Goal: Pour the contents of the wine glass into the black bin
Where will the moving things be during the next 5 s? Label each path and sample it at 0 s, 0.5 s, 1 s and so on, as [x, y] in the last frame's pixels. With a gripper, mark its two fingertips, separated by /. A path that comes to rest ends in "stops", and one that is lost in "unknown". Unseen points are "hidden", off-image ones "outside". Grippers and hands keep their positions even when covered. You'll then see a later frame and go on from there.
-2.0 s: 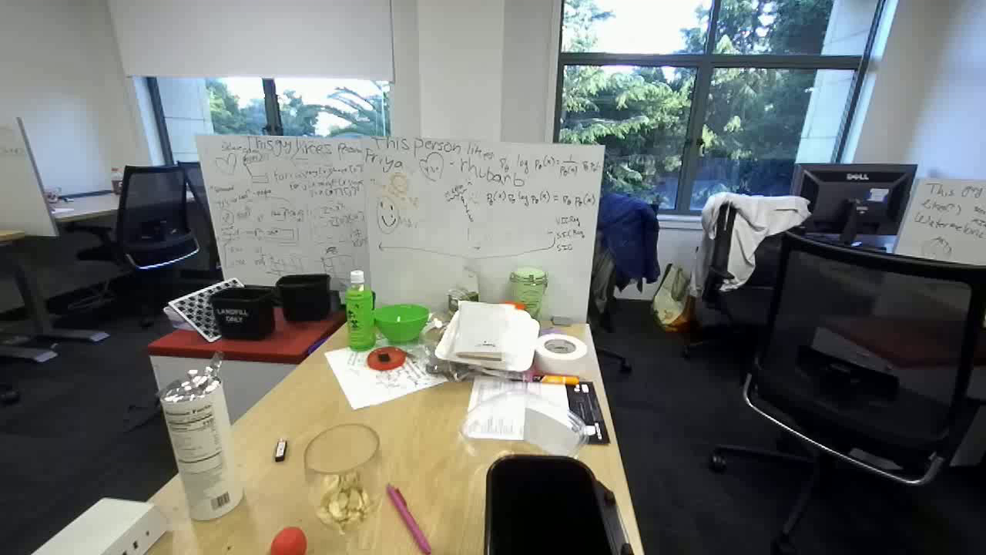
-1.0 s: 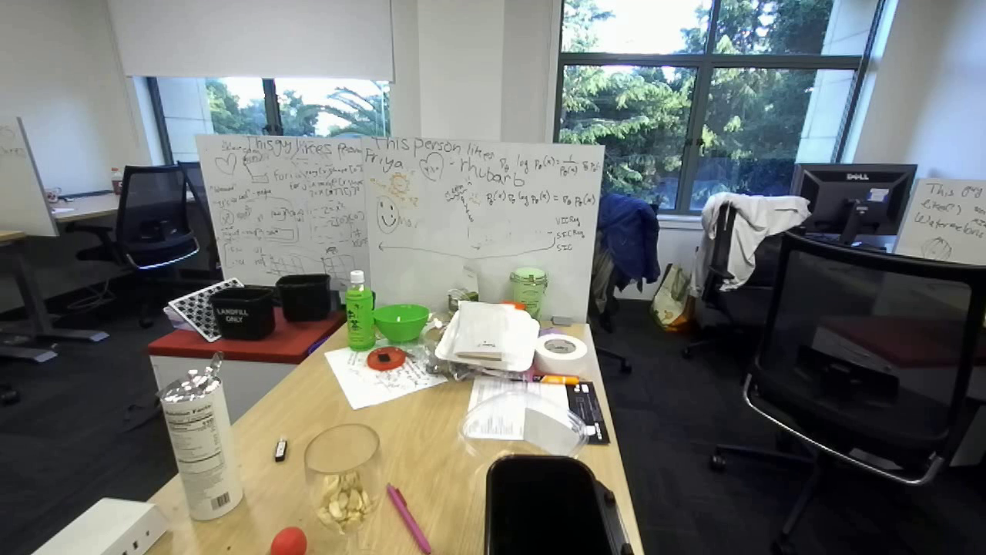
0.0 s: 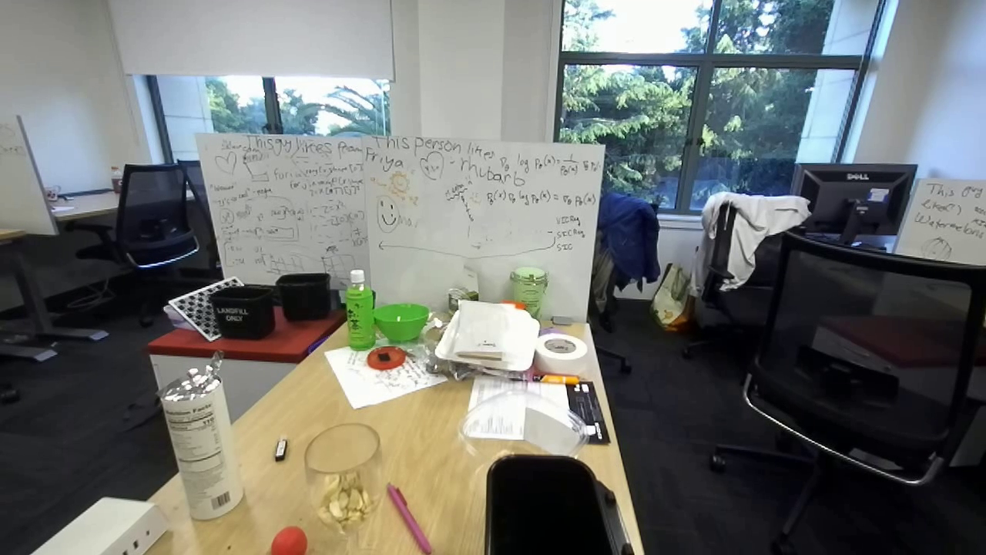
gripper: outside [15, 396]/outside [16, 391]/outside [21, 373]/outside [120, 341]/[38, 430] [194, 373]/[130, 461] [198, 377]/[135, 463] [199, 378]/[137, 464] [221, 438]/[182, 523] [243, 450]/[212, 533] [243, 451]/[212, 534]

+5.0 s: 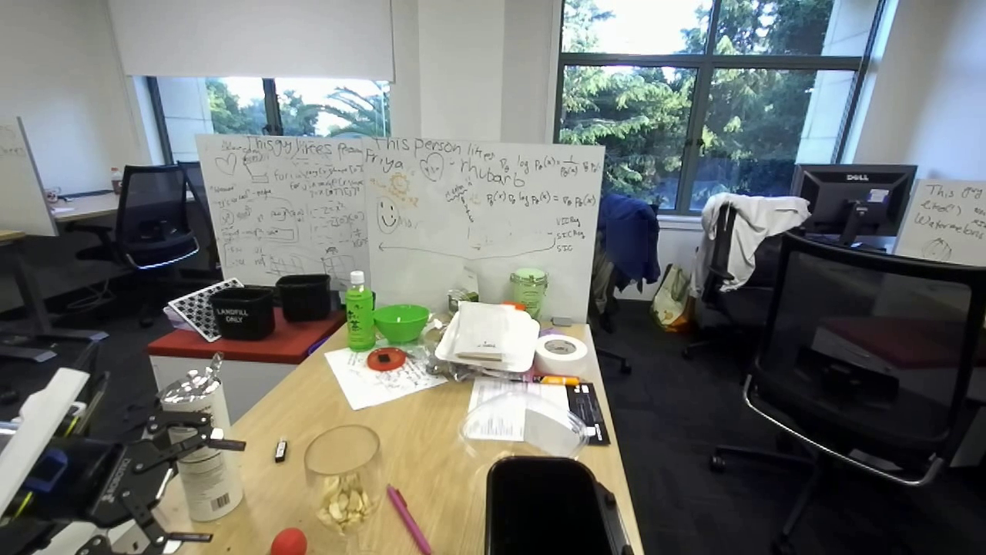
white snack can with foil: [202, 447] [202, 447] [202, 447] [203, 447] [206, 441] [219, 434] [228, 430] [245, 426] [310, 426] stops
gripper: [243, 451]/[212, 534] [251, 450]/[220, 534] [275, 439]/[249, 520] [293, 462]/[268, 534] [305, 498]/outside [322, 514]/outside [334, 512]/outside [343, 512]/outside [348, 510]/outside [357, 508]/outside [363, 531]/outside

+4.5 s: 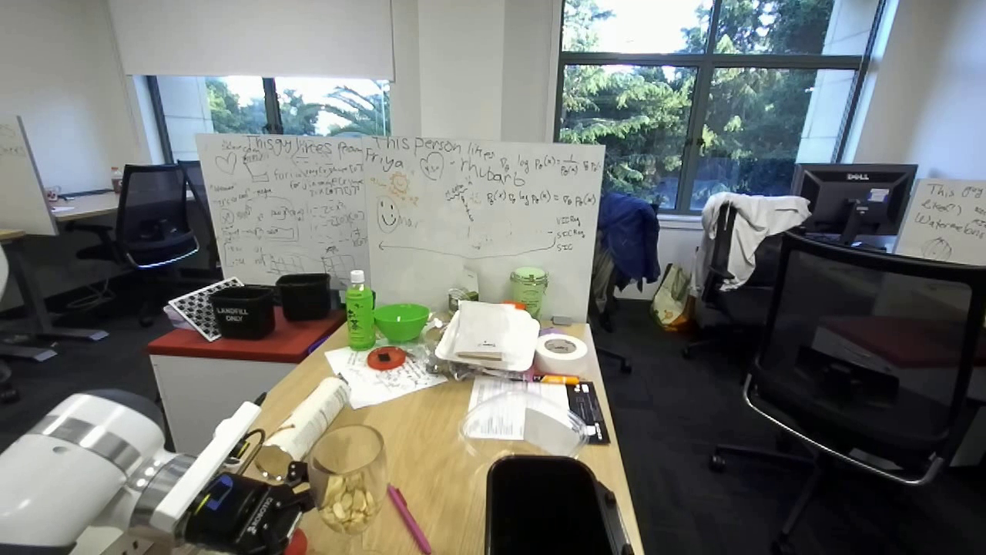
clear wine glass: [350, 487] [342, 496] [334, 504] [325, 495] [325, 478] [340, 449] [354, 419] [357, 411] [357, 412] [369, 403] [404, 380]
pale nuts: [350, 503] [341, 506] [333, 510] [321, 498] [321, 480] [337, 453] [353, 427] [353, 417] [354, 418] [367, 409] [403, 383]
gripper: [358, 509]/outside [363, 533]/outside [360, 546]/outside [352, 540]/[347, 552] [345, 505]/[340, 516] [348, 477]/[343, 488] [351, 446]/[346, 455] [345, 425]/[338, 434] [344, 425]/[338, 434] [345, 419]/[339, 428] [388, 379]/[381, 386]

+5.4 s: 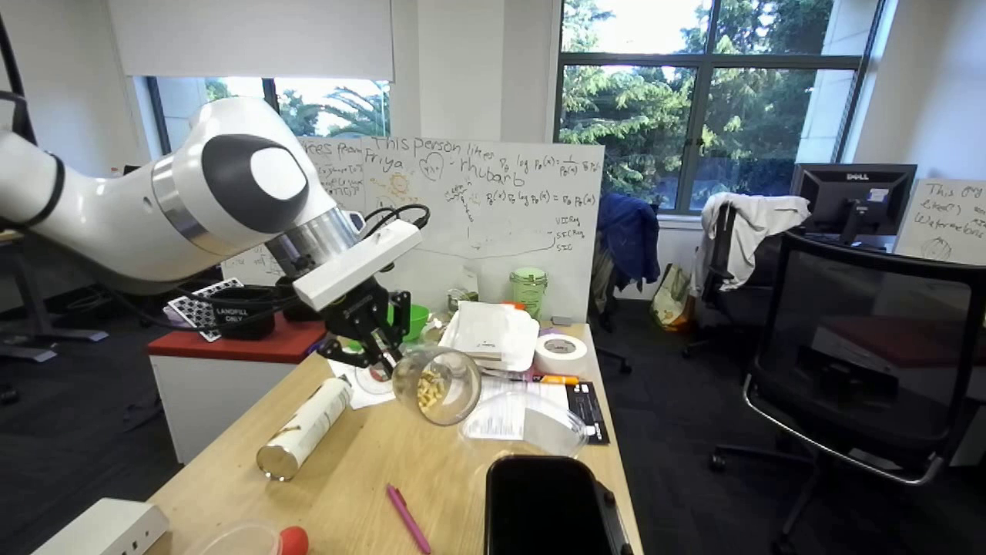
clear wine glass: [425, 384] [431, 393] [431, 395] [433, 395] [436, 396] [457, 406] [478, 417] [491, 420] [498, 419] [504, 418] [506, 417]
pale nuts: [430, 390] [437, 399] [437, 401] [439, 401] [441, 402] [458, 414] [475, 426] [489, 442] [500, 462] [509, 478] [512, 479]
gripper: [405, 371]/[397, 377] [406, 370]/[398, 376] [406, 370]/[398, 376] [406, 370]/[399, 376] [410, 371]/[402, 377] [430, 366]/[422, 372] [461, 380]/[452, 385] [473, 377]/[465, 381] [491, 372]/[482, 376] [497, 372]/[488, 375] [502, 372]/[493, 375]

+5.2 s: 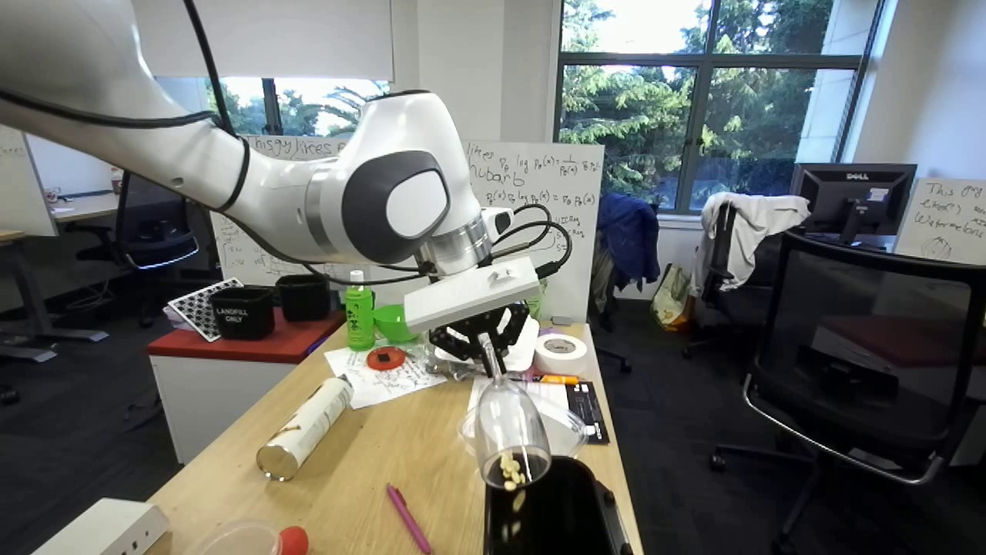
clear wine glass: [507, 416] [515, 414] [519, 404] [524, 387] [464, 382] [426, 400] [398, 413] [401, 411] [403, 395] [403, 369] [399, 353]
gripper: [503, 371]/[494, 374] [514, 367]/[504, 369] [520, 356]/[510, 359] [523, 337]/[514, 341] [456, 338]/[448, 344] [419, 348]/[413, 356] [400, 369]/[394, 377] [400, 369]/[395, 377] [403, 360]/[398, 368] [390, 341]/[388, 351] [393, 371]/[392, 381]

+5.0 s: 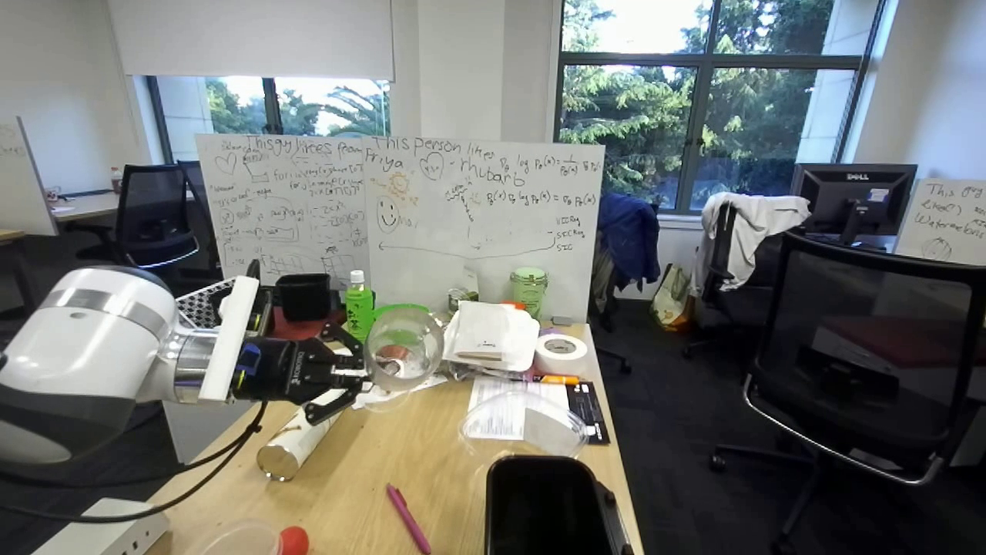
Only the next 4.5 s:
clear wine glass: [399, 353] [400, 344] [395, 341] [374, 362] [378, 368] [389, 375] [398, 404] [392, 425] [382, 439] [377, 455]
gripper: [393, 371]/[392, 381] [392, 365]/[392, 374] [390, 366]/[389, 375] [372, 398]/[372, 405] [381, 399]/[382, 403] [385, 417]/[387, 421] [391, 445]/[392, 450] [385, 465]/[386, 471] [376, 481]/[377, 487] [368, 502]/[367, 509]

